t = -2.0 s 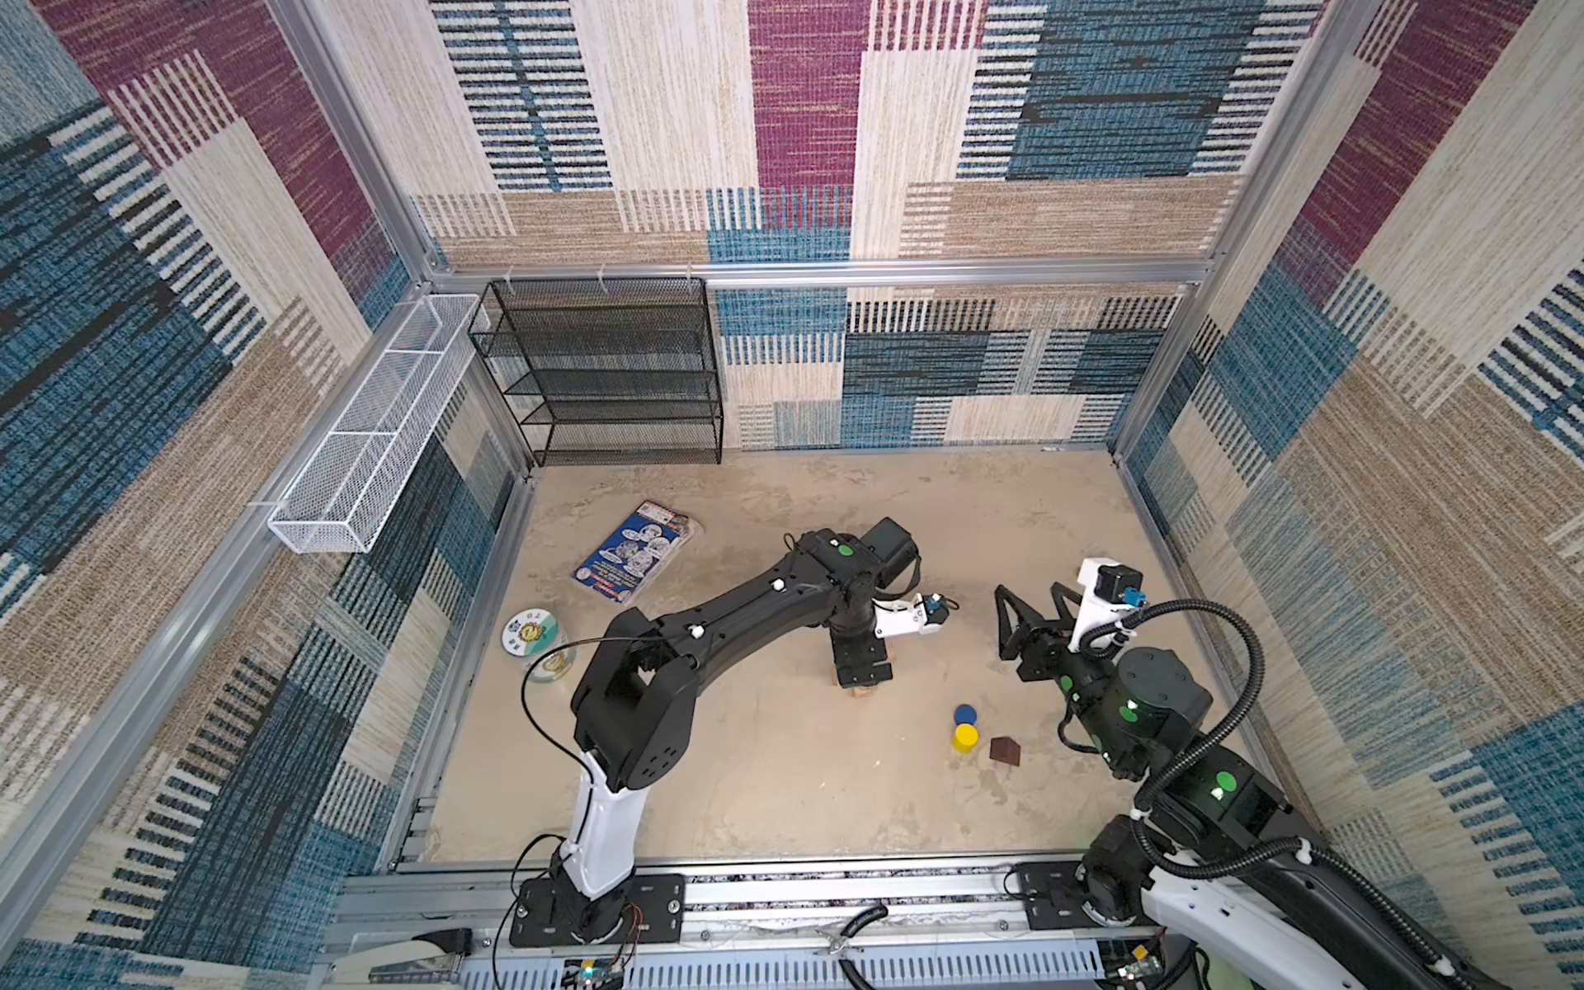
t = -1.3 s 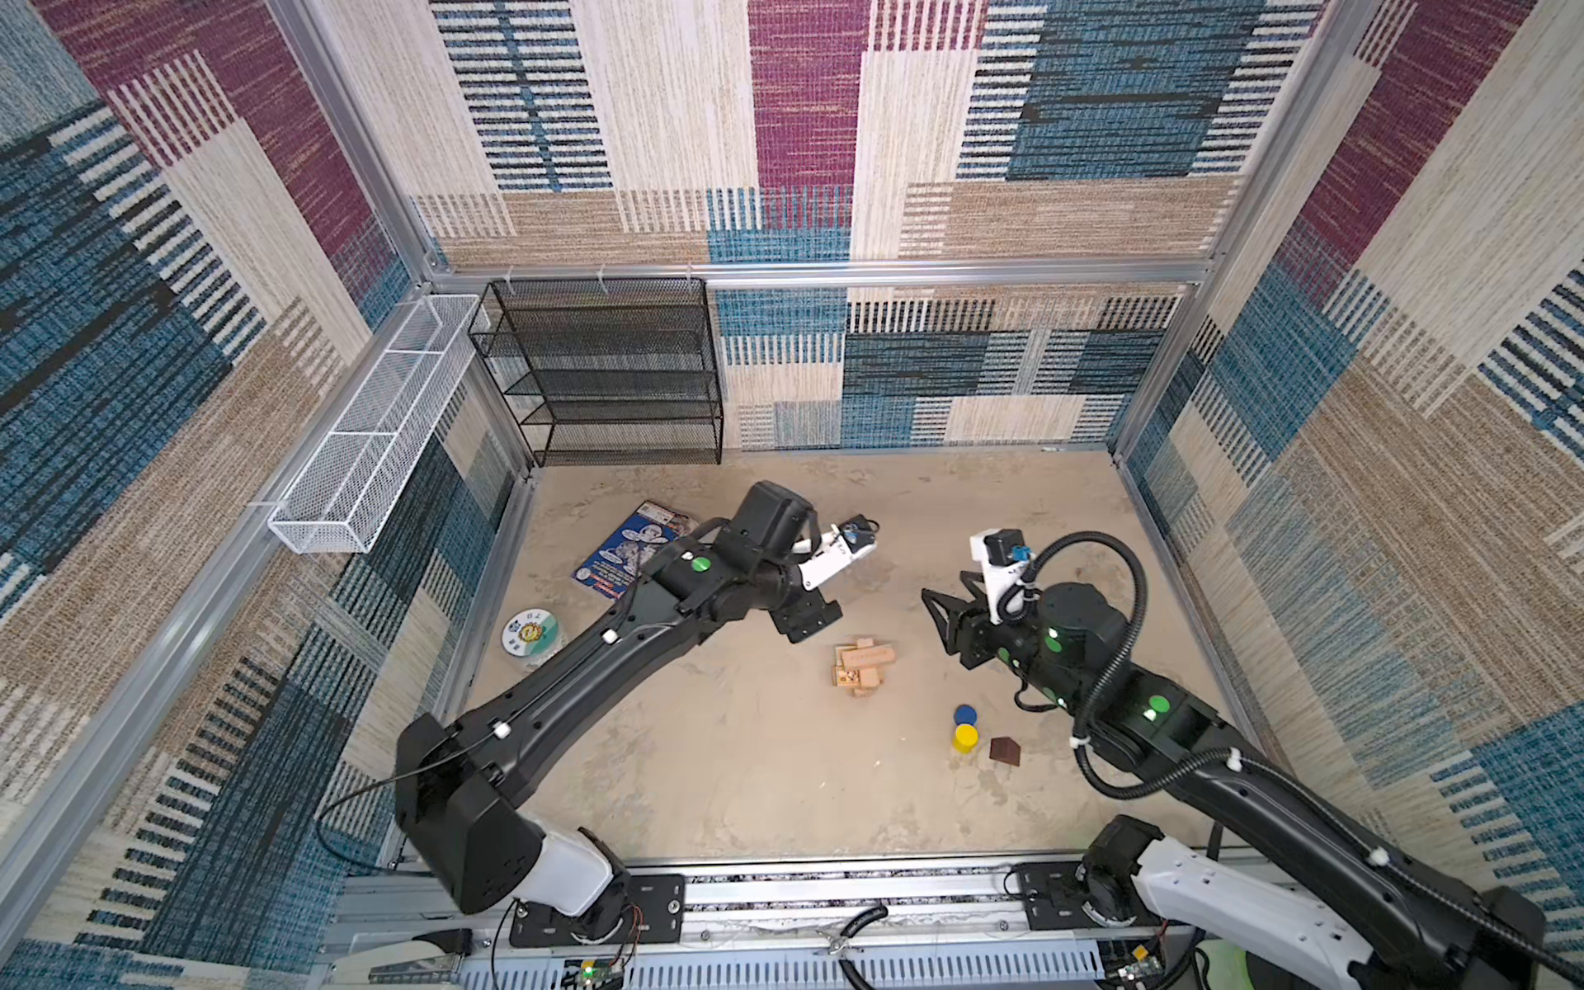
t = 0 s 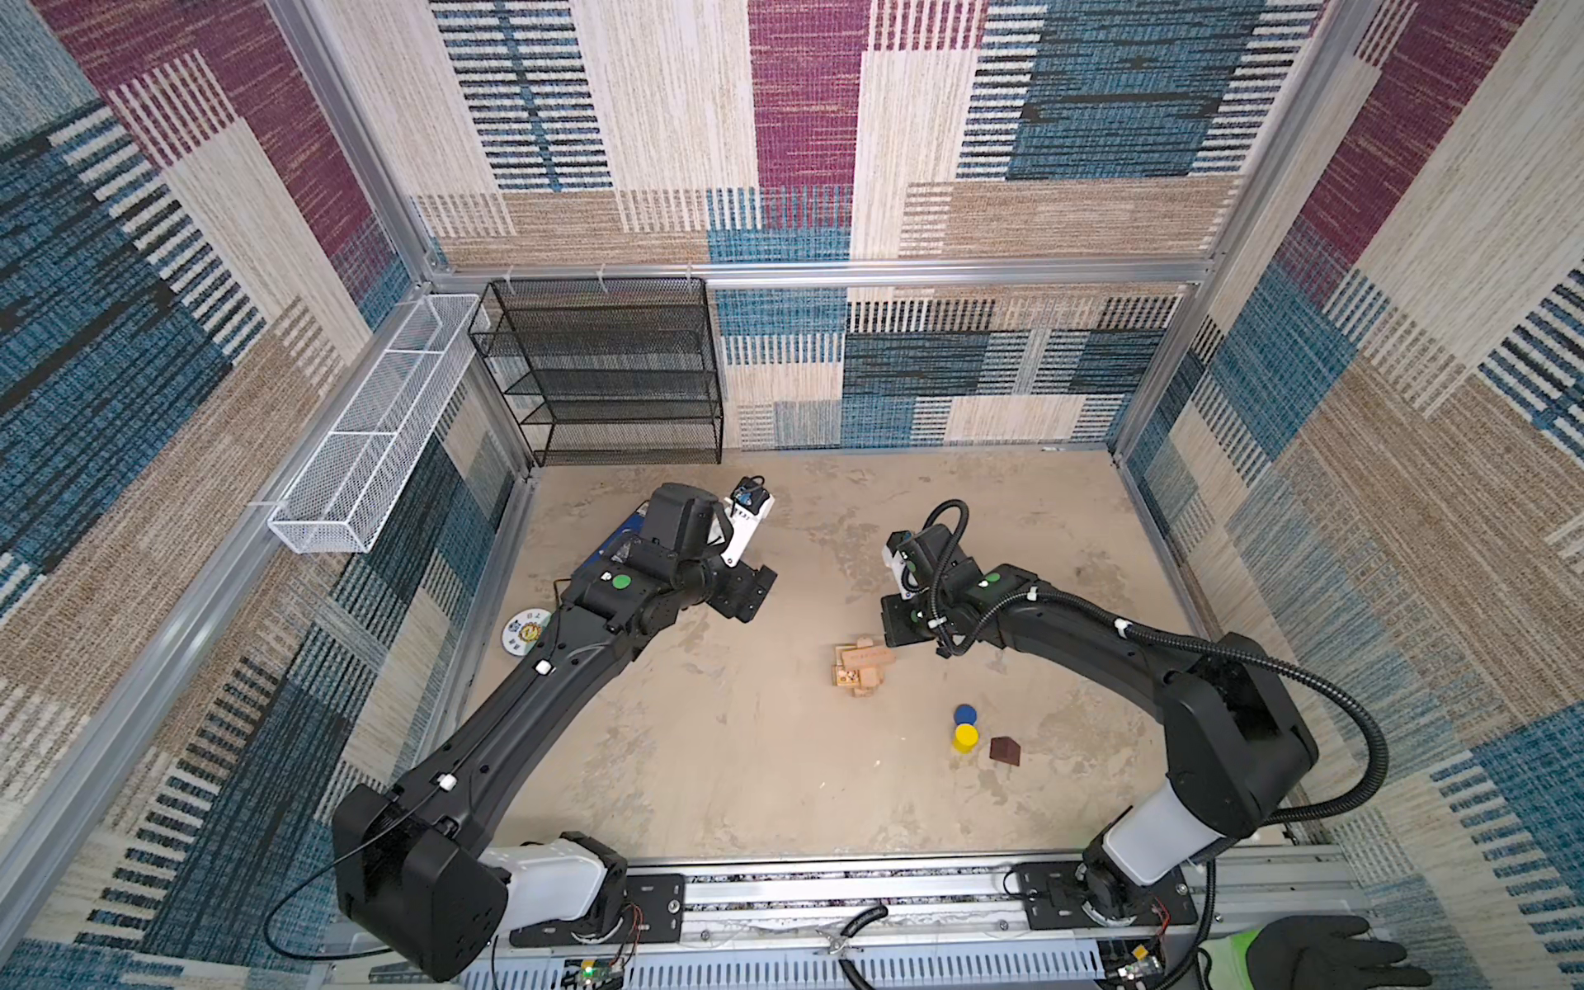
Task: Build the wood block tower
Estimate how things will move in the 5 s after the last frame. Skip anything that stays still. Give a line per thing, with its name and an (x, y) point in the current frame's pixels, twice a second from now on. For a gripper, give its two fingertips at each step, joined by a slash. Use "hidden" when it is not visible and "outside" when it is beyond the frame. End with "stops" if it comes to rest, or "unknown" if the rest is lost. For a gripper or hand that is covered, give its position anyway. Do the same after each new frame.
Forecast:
robot's left gripper: (723, 543)/(773, 578) (722, 543)/(771, 577) (721, 545)/(770, 579) (716, 546)/(766, 580) (715, 546)/(764, 580) (715, 546)/(764, 580) (714, 545)/(764, 579) (713, 545)/(763, 579) (712, 544)/(763, 578) (752, 538)/(804, 582) (808, 630)/(841, 677)
robot's right gripper: (885, 624)/(886, 624) (883, 626)/(884, 626) (884, 631)/(885, 631) (883, 634)/(885, 634) (884, 638)/(885, 637) (884, 638)/(885, 638) (882, 641)/(884, 641) (882, 640)/(884, 640) (882, 626)/(898, 623) (913, 676)/(968, 672) (935, 723)/(976, 721)

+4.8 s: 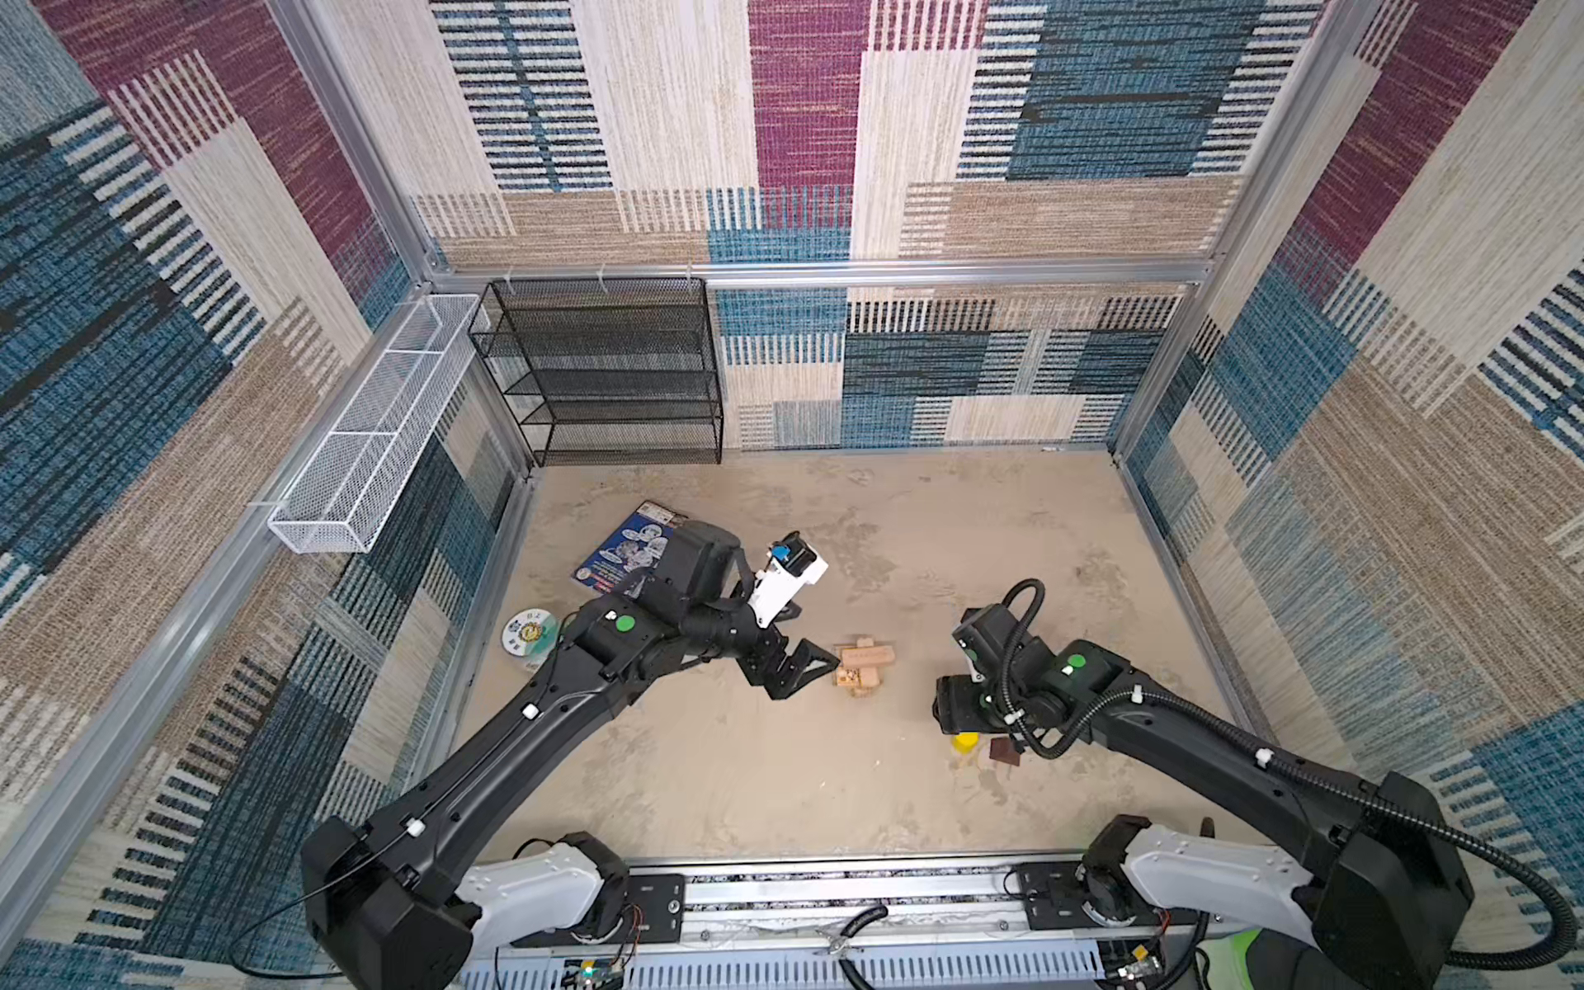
robot's left gripper: (797, 612)/(835, 662) (802, 630)/(836, 677) (790, 630)/(825, 678) (790, 631)/(825, 679) (789, 631)/(825, 678) (786, 629)/(822, 676) (796, 636)/(830, 685) (801, 643)/(835, 693) (804, 647)/(836, 700) stops
robot's right gripper: (933, 712)/(981, 711) (941, 727)/(983, 729) (944, 731)/(976, 732) (949, 729)/(979, 730) (952, 732)/(977, 733) (954, 733)/(974, 733) (951, 729)/(971, 730) (948, 731)/(969, 731) (948, 731)/(968, 731) (945, 736)/(965, 735) (942, 744)/(967, 742)

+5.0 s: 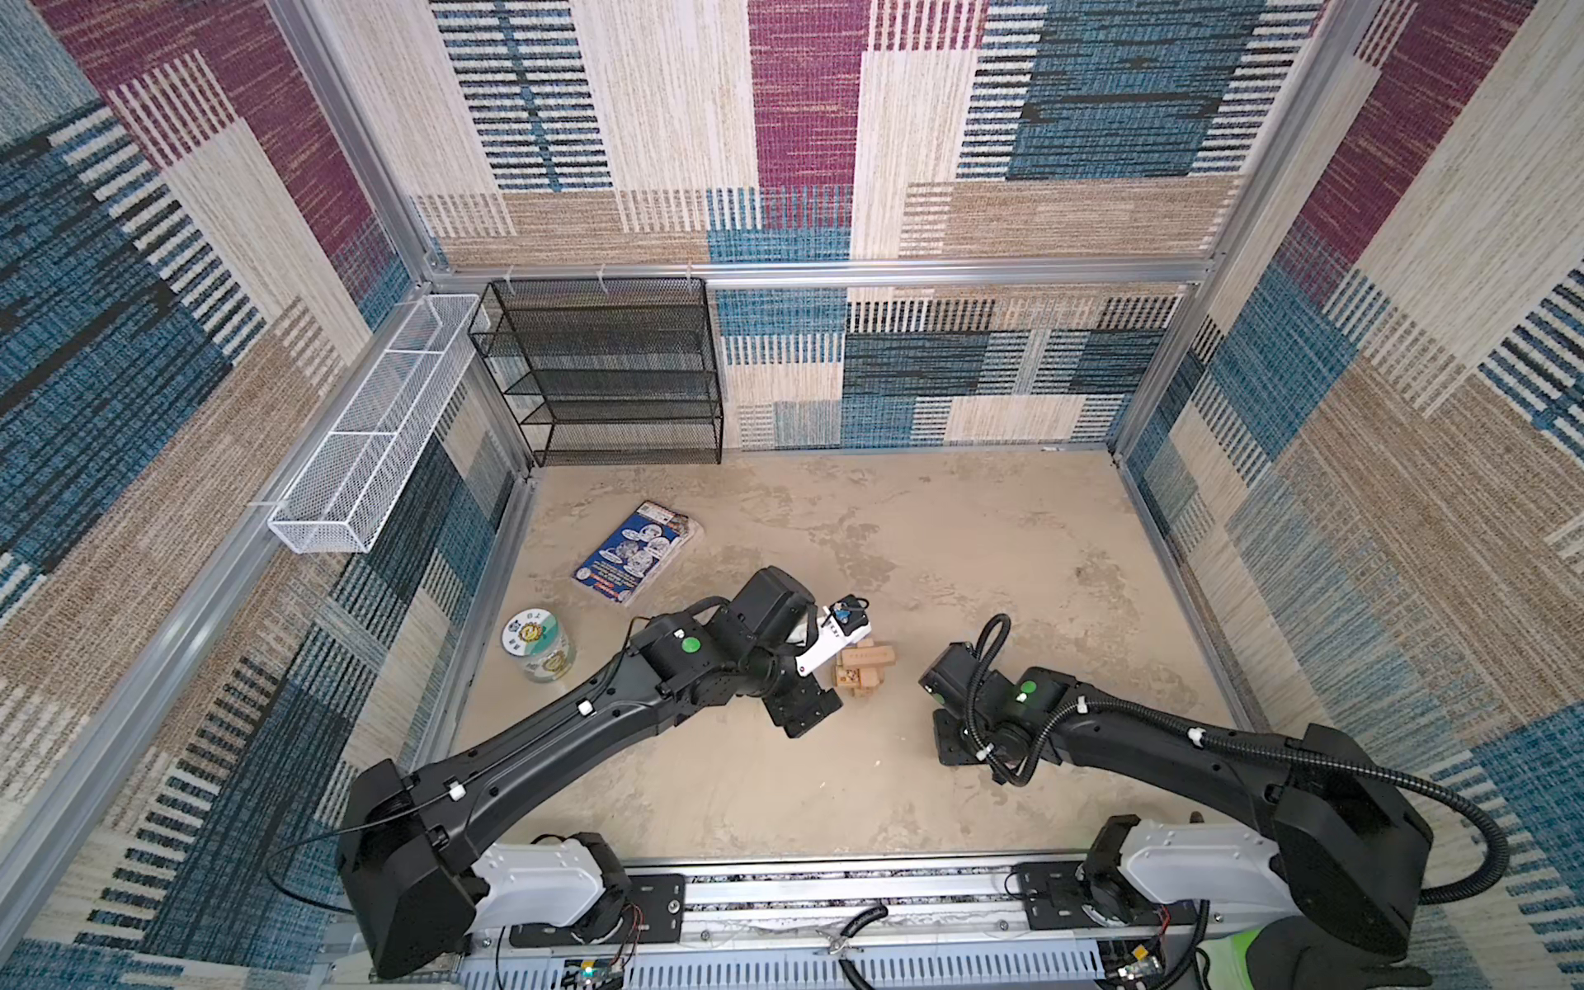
robot's left gripper: (806, 650)/(838, 706) (809, 651)/(841, 708) (811, 693)/(854, 723) (792, 701)/(838, 725) stops
robot's right gripper: (941, 744)/(967, 742) (945, 738)/(964, 738) (900, 662)/(918, 659) (862, 643)/(880, 637) stops

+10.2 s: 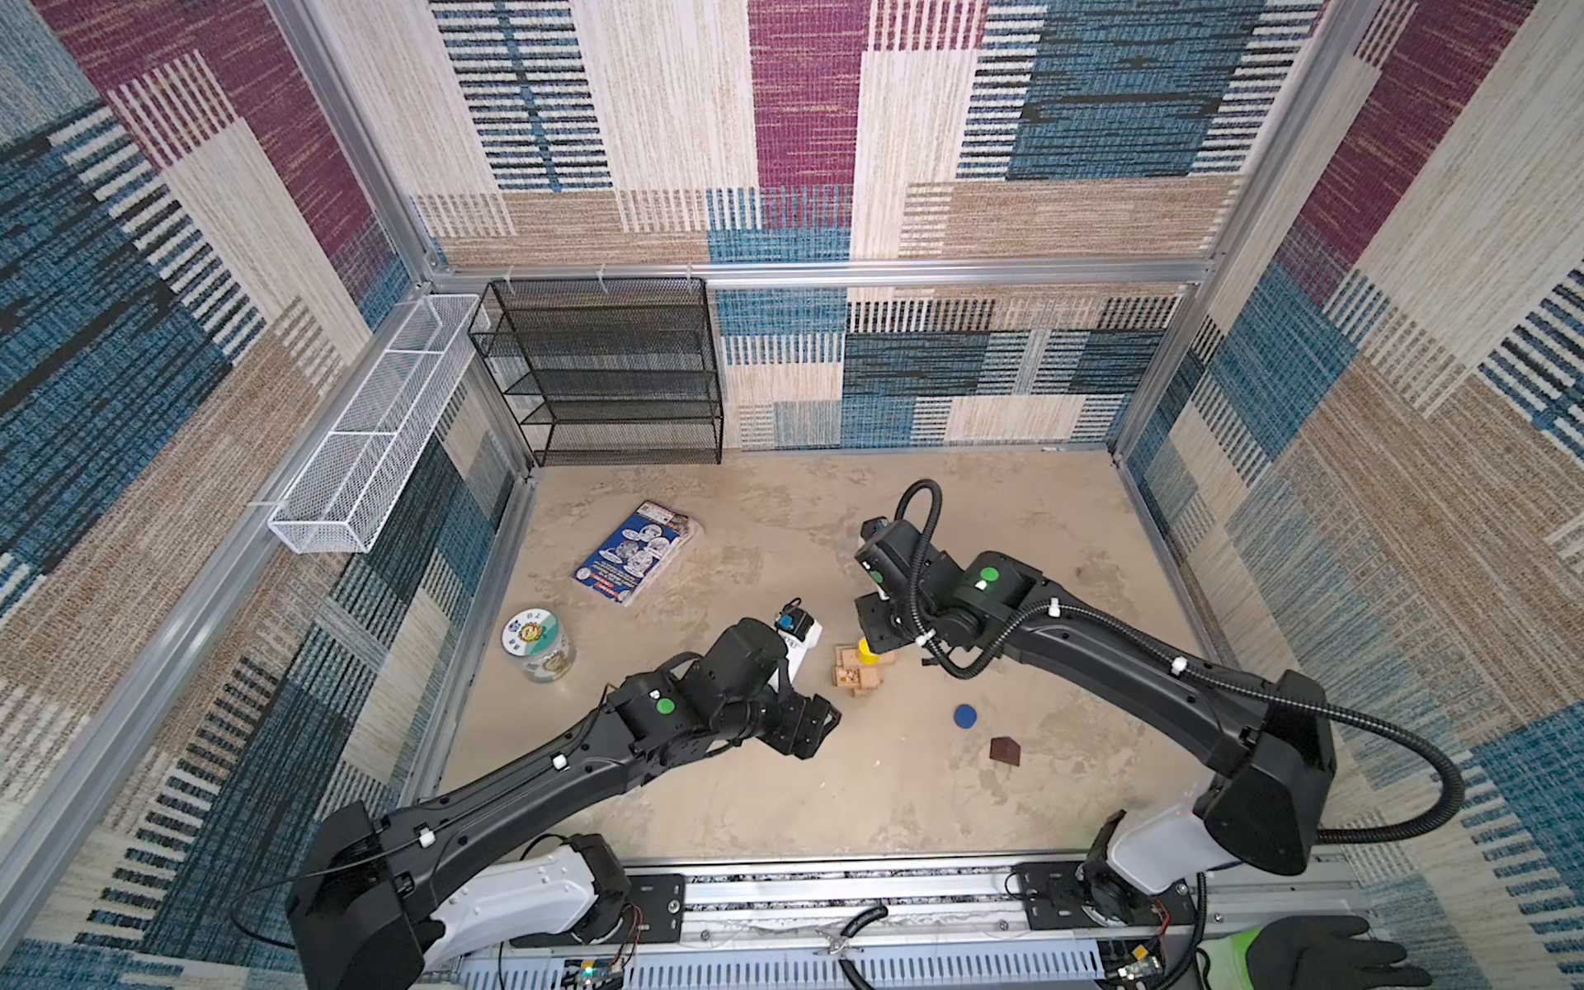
robot's left gripper: (791, 692)/(838, 718) (804, 672)/(850, 697) (834, 645)/(879, 670) (896, 631)/(928, 674) (898, 633)/(932, 680) (863, 655)/(901, 704) stops
robot's right gripper: (861, 622)/(894, 611) (904, 614)/(939, 608) (919, 646)/(986, 648) (964, 697)/(1007, 707) (958, 710)/(990, 718) stops

